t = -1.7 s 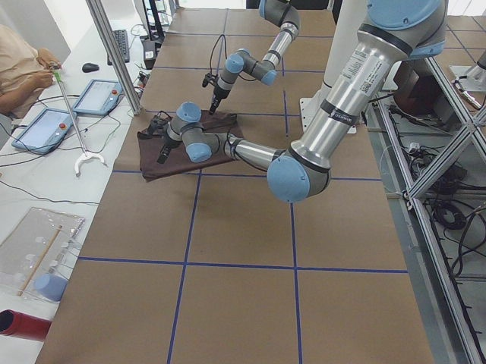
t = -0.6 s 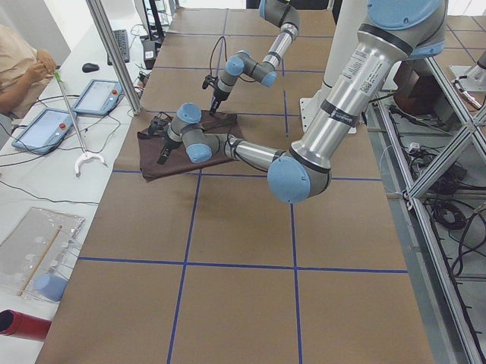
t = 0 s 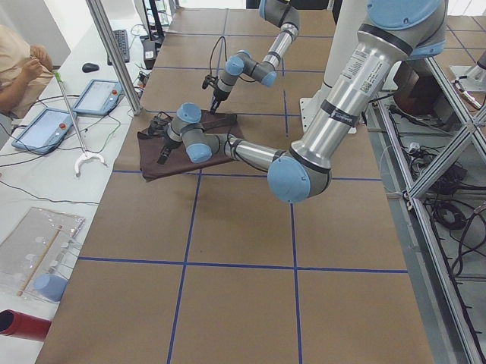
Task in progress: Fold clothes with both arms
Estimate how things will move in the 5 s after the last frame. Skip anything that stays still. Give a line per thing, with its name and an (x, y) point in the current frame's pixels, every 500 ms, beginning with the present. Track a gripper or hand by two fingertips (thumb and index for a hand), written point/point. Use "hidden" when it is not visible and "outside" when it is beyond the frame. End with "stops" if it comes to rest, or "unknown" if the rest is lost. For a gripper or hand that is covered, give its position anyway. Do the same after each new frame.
dark brown shirt: (190, 143) (215, 128) (229, 118) (233, 115) stops
hand on the right: (41, 59)/(46, 64) (33, 54)/(31, 55) (32, 53)/(29, 54) (34, 54)/(32, 57) (33, 54)/(32, 57) (35, 55)/(35, 60) (36, 57)/(37, 64) stops
robot's right gripper: (212, 113)/(212, 113) (227, 104)/(227, 104) (254, 92)/(254, 92) (258, 90)/(258, 89) (266, 96)/(264, 88) (270, 103)/(265, 92) (275, 105)/(268, 94) (275, 106)/(270, 97) (272, 104)/(270, 100) (271, 103)/(270, 101) (270, 100)/(270, 100)

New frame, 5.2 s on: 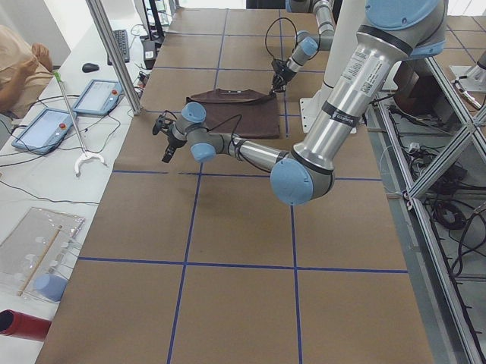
hand on the right: (36, 55)/(39, 61) (38, 55)/(41, 60) (39, 55)/(42, 60) (35, 55)/(34, 55) stops
robot's left gripper: (165, 161)/(172, 146) (165, 161)/(172, 146) (165, 158)/(172, 143) (185, 148)/(191, 132) (233, 136)/(235, 119) (265, 134)/(262, 122) (277, 132)/(274, 124) (281, 133)/(277, 125) stops
robot's right gripper: (270, 96)/(270, 96) (273, 94)/(273, 93) (272, 92)/(270, 86) (266, 83)/(266, 77) (261, 78)/(262, 74) (258, 76)/(260, 73) stops

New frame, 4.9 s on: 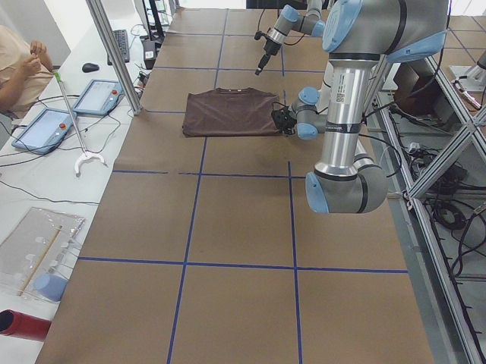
dark brown shirt: (234, 113) (234, 113) (234, 113) (234, 113) (234, 113) (234, 113) (234, 112) (234, 112) (235, 111) (247, 110) (249, 111)
robot's left gripper: (282, 133)/(279, 127) (280, 130)/(280, 130) (281, 128)/(280, 128) (281, 126)/(280, 126) (281, 125)/(281, 125) (281, 125)/(281, 125) (281, 125)/(281, 125) (281, 125)/(280, 125) (283, 117)/(282, 117) (292, 94)/(292, 94) (287, 91)/(287, 91)
robot's right gripper: (256, 75)/(259, 72) (256, 76)/(259, 73) (256, 82)/(260, 77) (263, 91)/(268, 86) (269, 96)/(273, 90) (269, 98)/(272, 93) (269, 100)/(272, 95) (269, 98)/(269, 97) (269, 93)/(269, 93) (278, 78)/(278, 77) (275, 78)/(276, 78)

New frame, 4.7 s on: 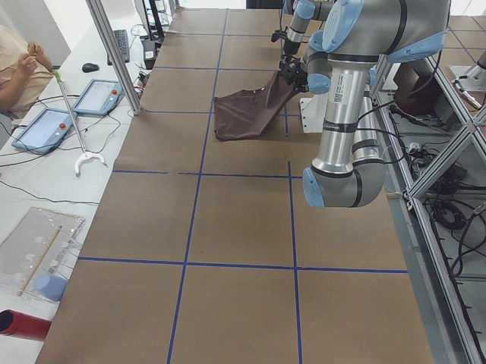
dark brown shirt: (251, 109) (248, 111) (244, 114) (240, 116) stops
robot's left gripper: (295, 90)/(294, 90) (279, 92)/(279, 92) (255, 99)/(254, 99) (235, 113)/(235, 112) (229, 123)/(229, 123) (227, 128)/(227, 126) (224, 131)/(224, 118) stops
robot's right gripper: (280, 76)/(280, 76) (269, 80)/(269, 80) (250, 85)/(250, 84) (238, 91)/(238, 91) (230, 97)/(230, 96) (227, 98)/(229, 96) (230, 103)/(235, 94) (242, 112)/(244, 102) (238, 114)/(238, 102) (217, 110)/(219, 98) (194, 99)/(198, 89)

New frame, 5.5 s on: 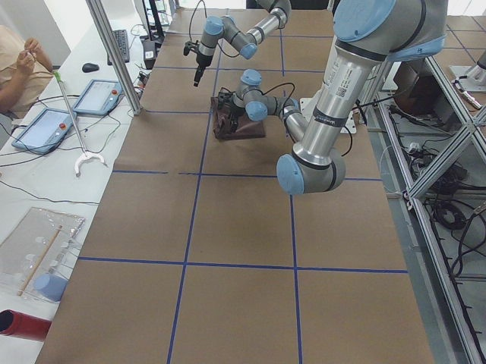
robot's left gripper: (228, 133)/(229, 120) (229, 134)/(229, 121) (214, 141)/(215, 129) (201, 144)/(203, 132) (209, 124)/(212, 110) (217, 137)/(218, 123) (216, 146)/(217, 133) (206, 152)/(210, 140) (196, 142)/(202, 129) (200, 151)/(211, 137) (212, 204)/(225, 184)
robot's right gripper: (196, 87)/(200, 78) (198, 85)/(201, 76) (198, 85)/(201, 76) (198, 85)/(201, 76) (202, 74)/(205, 66) (208, 59)/(210, 51) (209, 58)/(210, 50) (209, 58)/(211, 49) (209, 56)/(211, 48) (215, 31)/(213, 23) (237, 12)/(235, 5)

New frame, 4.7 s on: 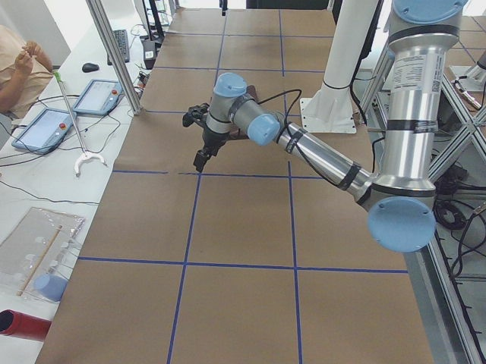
hand on the left: (23, 52)/(27, 52) (24, 53)/(28, 53) (25, 54)/(30, 55) (36, 60)/(41, 62) (47, 65)/(51, 69) stops
hand on the right: (28, 49)/(24, 49) (28, 50)/(22, 50) (28, 50)/(22, 51) (37, 57)/(37, 59) (47, 63)/(52, 67) (49, 64)/(55, 69) stops
robot's left gripper: (199, 164)/(212, 150) (224, 220)/(234, 198) (242, 244)/(248, 218) (240, 245)/(245, 219) (242, 248)/(247, 221) (243, 253)/(247, 226) (249, 263)/(255, 237) (251, 264)/(257, 238) (249, 263)/(256, 236) (249, 264)/(256, 238) (248, 268)/(255, 242)
robot's right gripper: (221, 21)/(219, 13) (245, 13)/(244, 5) (258, 12)/(258, 6) (258, 10)/(258, 4) (258, 5)/outside stops

